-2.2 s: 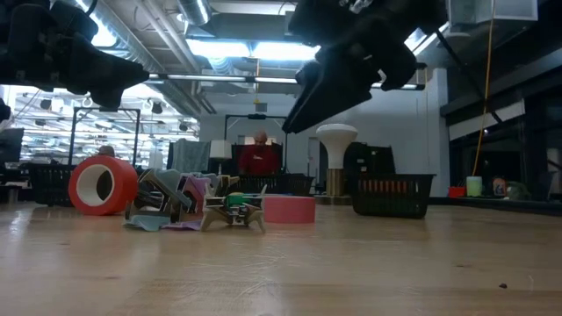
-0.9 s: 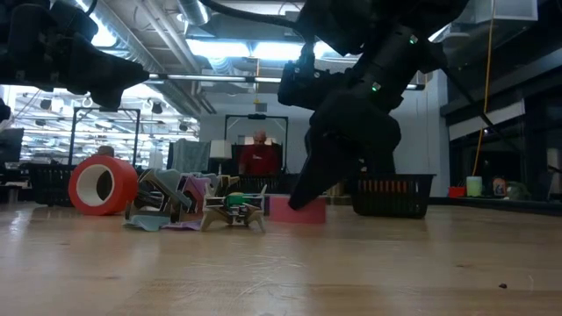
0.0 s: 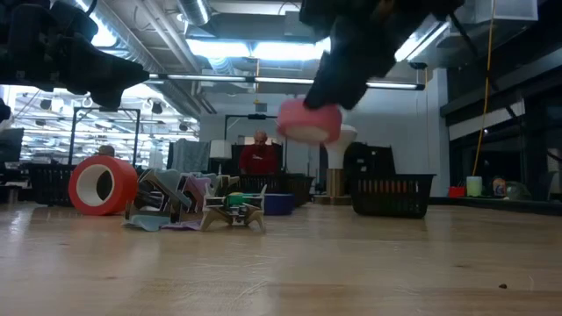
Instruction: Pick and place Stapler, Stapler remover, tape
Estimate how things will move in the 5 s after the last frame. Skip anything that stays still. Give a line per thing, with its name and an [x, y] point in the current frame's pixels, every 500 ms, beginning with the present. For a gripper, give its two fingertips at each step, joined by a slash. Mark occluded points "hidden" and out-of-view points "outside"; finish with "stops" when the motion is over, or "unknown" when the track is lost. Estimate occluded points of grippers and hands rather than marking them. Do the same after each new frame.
pink tape roll: [309, 122] [348, 49] [386, 96] [389, 141] [387, 160] [386, 166] [387, 167] stops
robot's right gripper: [307, 88]/[306, 92] [353, 20]/[351, 25] [386, 74]/[385, 76] [382, 132]/[382, 133] [380, 148]/[381, 149] [378, 151]/[379, 152] [378, 151]/[380, 153] [377, 126]/[376, 135] [344, 71]/[343, 84] [318, 16]/[318, 33] [254, 46]/[258, 62]

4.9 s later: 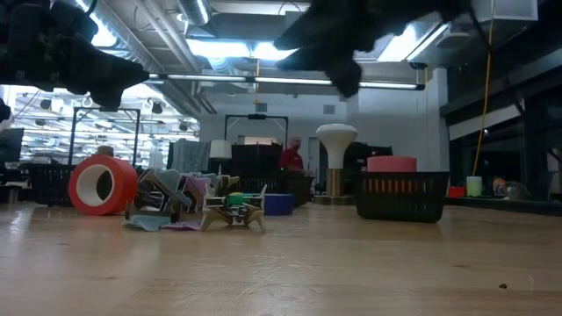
purple tape roll: [274, 205] [274, 205] [274, 205] [274, 205] [274, 205] [274, 205] [274, 205] [274, 205] [274, 205] [274, 199] [276, 173]
robot's right gripper: [269, 37]/[273, 54] [236, 90]/[240, 96] [265, 117]/[266, 117] [271, 121]/[272, 121] [274, 129]/[276, 128] [271, 156]/[273, 153] [268, 161]/[272, 161] [254, 152]/[254, 151] [261, 160]/[260, 157] [266, 185]/[266, 181] [268, 200]/[268, 198]

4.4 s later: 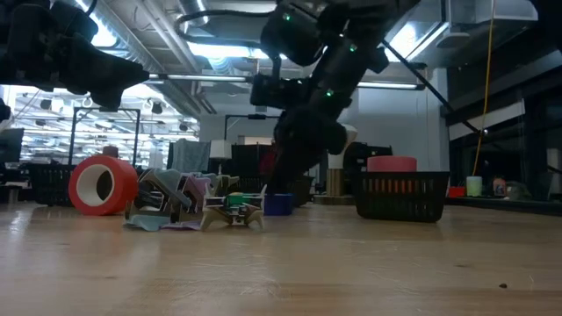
purple tape roll: [274, 205] [276, 179] [278, 152] [291, 122] [346, 79] [376, 75] [396, 119] [396, 144] [393, 148] [387, 136] [391, 135]
robot's right gripper: [265, 181]/[264, 177] [268, 202]/[268, 198] [265, 194]/[267, 194] [280, 98]/[280, 101] [347, 59]/[346, 63] [378, 71]/[377, 73] [407, 133]/[406, 134] [386, 138]/[386, 140] [383, 142]/[384, 144] [374, 125]/[376, 128] [380, 126]/[382, 130]

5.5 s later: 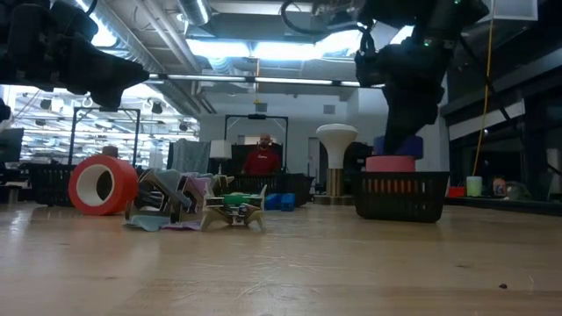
purple tape roll: [399, 147] [395, 147] [385, 133] [391, 142] [394, 148] [393, 148] stops
robot's right gripper: [385, 140]/[387, 143] [384, 138]/[385, 141] [373, 123]/[374, 126] [381, 136]/[382, 139] [382, 141]/[384, 143] [383, 139]/[386, 145] [370, 109]/[374, 117] [337, 64]/[340, 75] [300, 29]/[301, 39] outside outside

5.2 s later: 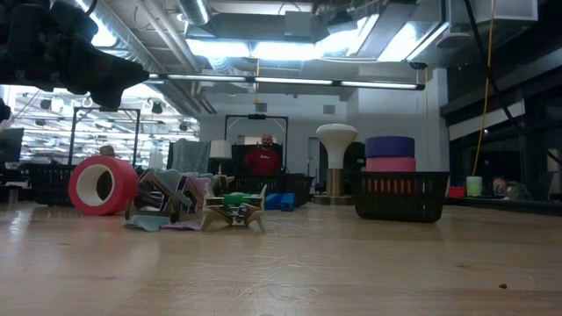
red tape roll: [103, 185] [103, 185] [103, 185] [103, 185] [103, 185] [103, 185] [103, 185] [103, 185] [103, 185] [103, 185] [118, 142]
robot's left gripper: [147, 76]/[141, 71] [147, 76]/[142, 71] [147, 76]/[141, 71] [147, 76]/[141, 71] [147, 72]/[143, 64] [142, 78]/[137, 69] [130, 87]/[112, 72] [131, 108]/[108, 98] [129, 143]/[107, 133] [113, 179]/[87, 173] [112, 172]/[98, 170]
robot's right gripper: outside outside outside outside/[288, 7] [269, 3]/[274, 24] [264, 28]/[269, 46] stops

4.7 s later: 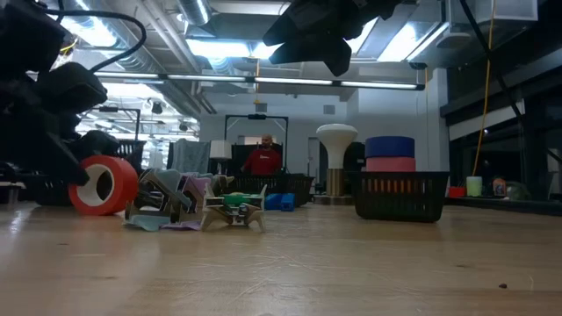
red tape roll: [103, 185] [128, 113] [154, 40] [197, 6] [221, 1] [238, 5] [277, 25] [331, 52] [377, 90] [391, 112] [393, 121]
robot's left gripper: [110, 187]/[87, 183] [122, 148]/[108, 145] [156, 43]/[141, 35] [210, 15]/[197, 5] outside [231, 19]/[214, 1] [189, 45]/[178, 33] [178, 86]/[173, 80] stops
robot's right gripper: [264, 28]/[269, 46] [264, 28]/[269, 46] outside outside outside outside outside/[282, 4] [339, 16]/[337, 22] [380, 63]/[380, 67] [397, 108]/[397, 110] [393, 108]/[393, 110]

